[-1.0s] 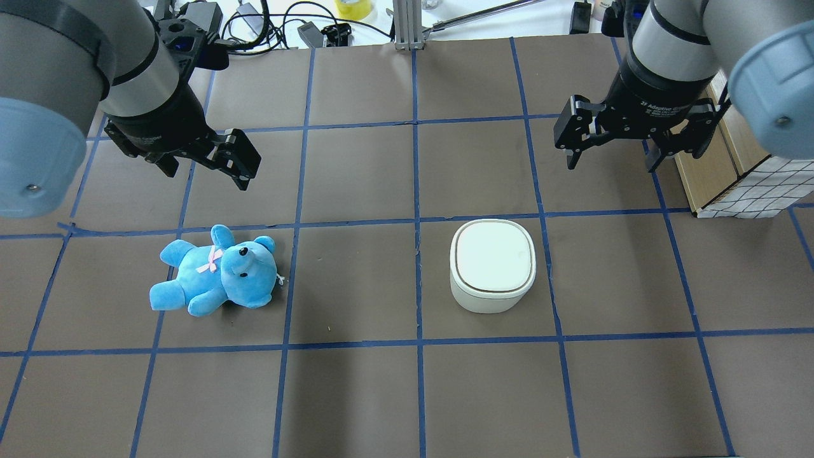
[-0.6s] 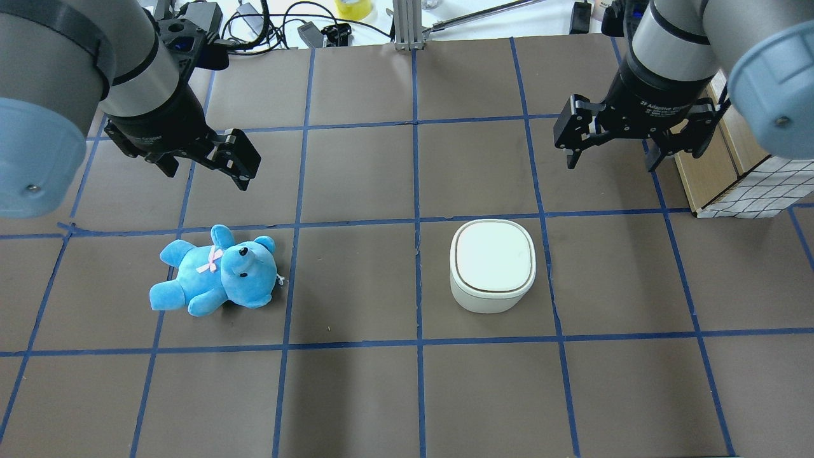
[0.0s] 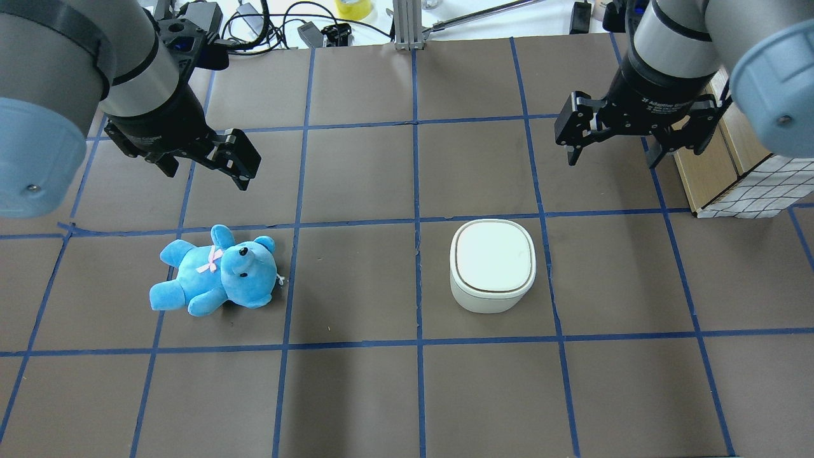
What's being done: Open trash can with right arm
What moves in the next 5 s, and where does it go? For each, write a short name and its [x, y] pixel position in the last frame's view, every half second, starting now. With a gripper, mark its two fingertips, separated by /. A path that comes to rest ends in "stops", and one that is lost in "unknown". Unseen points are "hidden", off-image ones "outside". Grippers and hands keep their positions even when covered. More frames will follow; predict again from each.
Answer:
robot's right gripper: [574, 160]/[647, 164] [575, 158]/[648, 161] [574, 160]/[648, 163] [574, 164]/[647, 167] [574, 165]/[648, 168] [574, 167]/[647, 171] [569, 169]/[641, 172] [574, 172]/[628, 174] [590, 198]/[590, 198] [555, 220]/[555, 220] [531, 230]/[531, 230]

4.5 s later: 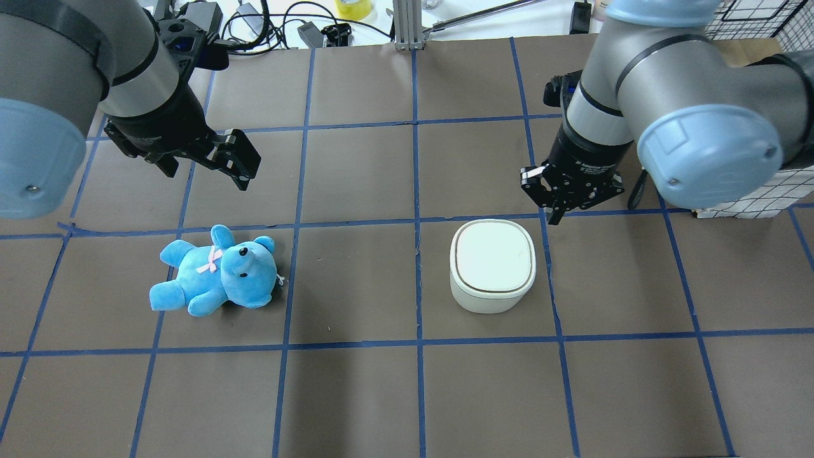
robot's right gripper: [556, 220]/[557, 220] [531, 230]/[531, 230] [525, 240]/[525, 240] [524, 245]/[524, 245] [523, 247]/[523, 247] [523, 240]/[524, 240] [523, 204]/[540, 205] [530, 178]/[594, 179] [544, 176]/[614, 177] [565, 161]/[637, 165] [570, 165]/[644, 171]

